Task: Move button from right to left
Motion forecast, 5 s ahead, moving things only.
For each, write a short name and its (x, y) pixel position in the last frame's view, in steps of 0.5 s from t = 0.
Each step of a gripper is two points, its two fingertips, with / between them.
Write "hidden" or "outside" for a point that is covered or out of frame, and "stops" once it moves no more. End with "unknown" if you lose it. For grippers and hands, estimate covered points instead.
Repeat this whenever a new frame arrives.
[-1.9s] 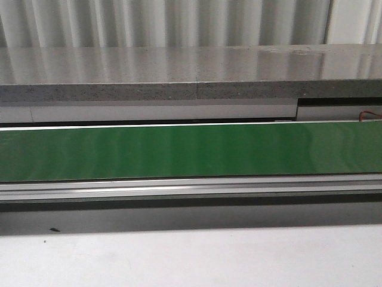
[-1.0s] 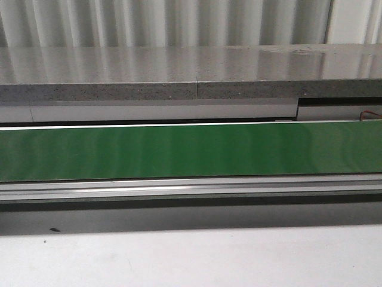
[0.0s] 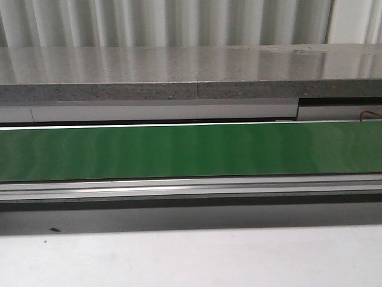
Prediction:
yellow push button with blue base: hidden hidden hidden hidden hidden hidden hidden hidden hidden (354, 130) (336, 131)

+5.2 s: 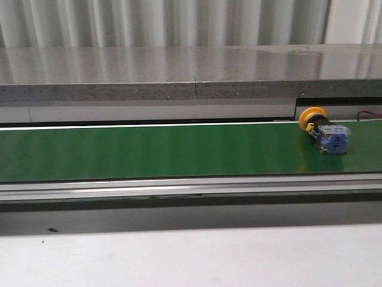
yellow push button with blue base: (325, 131) (298, 132) (271, 133) (243, 133) (215, 134) (186, 135) (158, 135) (146, 135) (85, 107) (24, 80) hidden
robot's left gripper: outside outside outside outside outside/(29, 70) (110, 129)/(159, 111) (141, 145)/(191, 136) (134, 159)/(159, 157) (105, 114)/(129, 113) (18, 99)/(40, 99) outside

